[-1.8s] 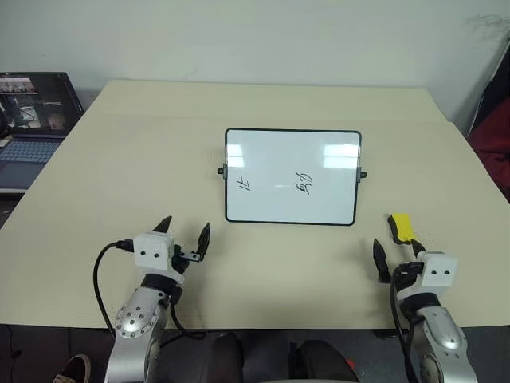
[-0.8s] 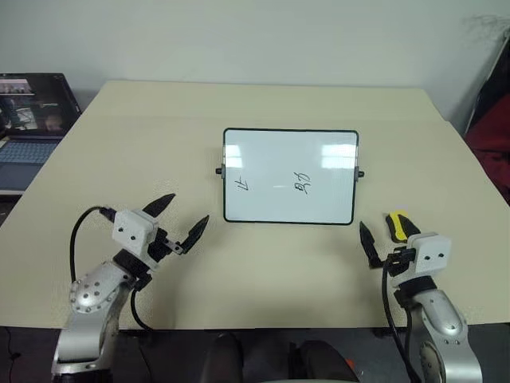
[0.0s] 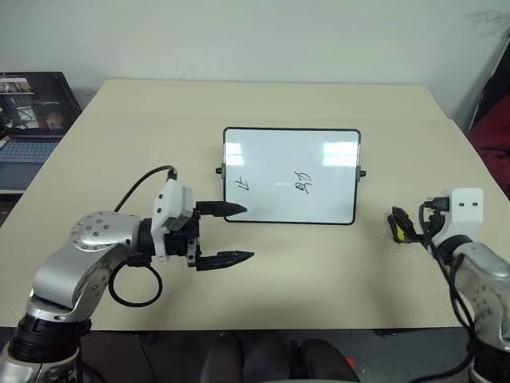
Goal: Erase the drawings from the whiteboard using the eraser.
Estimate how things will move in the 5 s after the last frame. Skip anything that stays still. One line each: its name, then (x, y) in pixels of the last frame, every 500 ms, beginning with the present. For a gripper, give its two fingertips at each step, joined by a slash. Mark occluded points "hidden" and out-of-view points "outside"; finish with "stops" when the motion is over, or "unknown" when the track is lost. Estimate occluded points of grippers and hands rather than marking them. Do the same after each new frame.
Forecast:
yellow and black eraser: (401, 228) (401, 228) (400, 224) (400, 221) (379, 214) (307, 174) (243, 166) (244, 175) (245, 185) (244, 178) (242, 167)
left gripper: (247, 210)/(254, 254) (264, 216)/(266, 263) (252, 211)/(260, 252) (239, 206)/(254, 241) (217, 191)/(238, 222) (182, 189)/(210, 212) (175, 194)/(202, 217) (176, 194)/(204, 217) (178, 194)/(205, 218) (181, 194)/(207, 218) (185, 194)/(211, 219)
right gripper: (393, 207)/(428, 203) (390, 218)/(422, 214) (387, 214)/(416, 213) (384, 211)/(410, 212) (358, 206)/(382, 204) (290, 174)/(309, 162) (233, 171)/(244, 153) (235, 181)/(245, 164) (237, 192)/(246, 174) (237, 185)/(246, 168) (234, 174)/(243, 157)

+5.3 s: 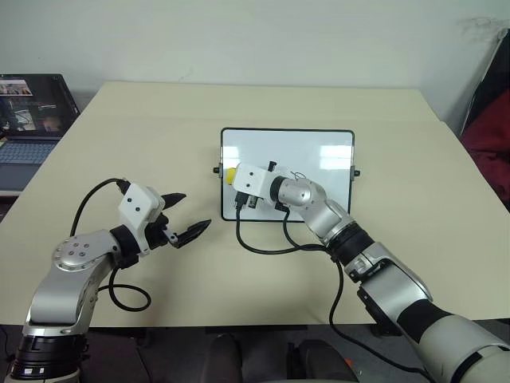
yellow and black eraser: (241, 179) (245, 194) (246, 176) (243, 176) (246, 180) (247, 174) (247, 177) (248, 174) (244, 187) (238, 185) (238, 180)
left gripper: (186, 195)/(212, 219) (187, 194)/(212, 219) (190, 194)/(214, 219) (194, 196)/(217, 222) (196, 197)/(219, 223) (197, 195)/(221, 222) (199, 196)/(222, 223) (201, 198)/(223, 225) stops
right gripper: (233, 186)/(241, 168) (237, 200)/(245, 184) (237, 182)/(246, 165) (236, 184)/(243, 166) (238, 187)/(246, 169) (240, 181)/(247, 163) (241, 185)/(246, 167) (241, 181)/(247, 164) (237, 194)/(243, 176) (232, 192)/(238, 174) (232, 188)/(238, 169)

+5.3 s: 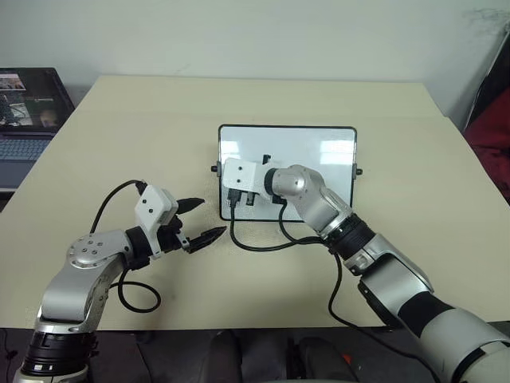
yellow and black eraser: (238, 177) (241, 158) (239, 173) (250, 181) (299, 178) (328, 218) (320, 178) (312, 158) (299, 171) (283, 194) (305, 148)
left gripper: (205, 200)/(227, 227) (205, 200)/(227, 227) (206, 200)/(227, 227) (206, 196)/(229, 222) (211, 188)/(235, 214) (221, 187)/(241, 217) (229, 188)/(245, 220) (231, 191)/(246, 224) (226, 190)/(241, 224) (222, 191)/(237, 224) (208, 193)/(224, 223)
right gripper: (232, 185)/(237, 167) (234, 164)/(241, 147) (233, 181)/(238, 163) (243, 188)/(250, 171) (285, 180)/(303, 168) (313, 215)/(332, 208) (307, 178)/(325, 169) (302, 160)/(318, 149) (289, 175)/(304, 162) (275, 199)/(287, 185) (296, 152)/(310, 139)

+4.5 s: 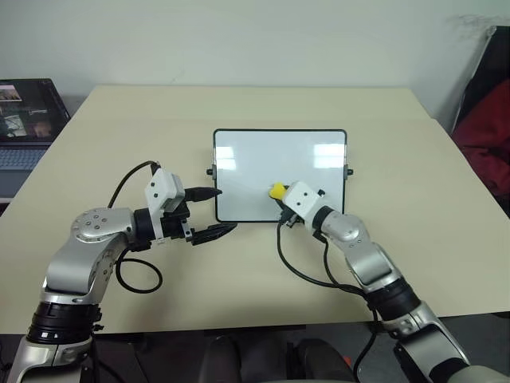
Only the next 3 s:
yellow and black eraser: (283, 194) (305, 148) (277, 188) (309, 172) (375, 202) (394, 225) (399, 228)
left gripper: (222, 191)/(237, 224) (208, 193)/(224, 223) (211, 191)/(227, 222) (223, 188)/(239, 219) (249, 193)/(261, 231) (267, 194)/(274, 234) (276, 198)/(281, 241)
right gripper: (275, 199)/(287, 185) (296, 152)/(310, 139) (268, 193)/(280, 178) (297, 174)/(313, 161) (360, 198)/(381, 196) (380, 218)/(404, 218) (387, 219)/(414, 220)

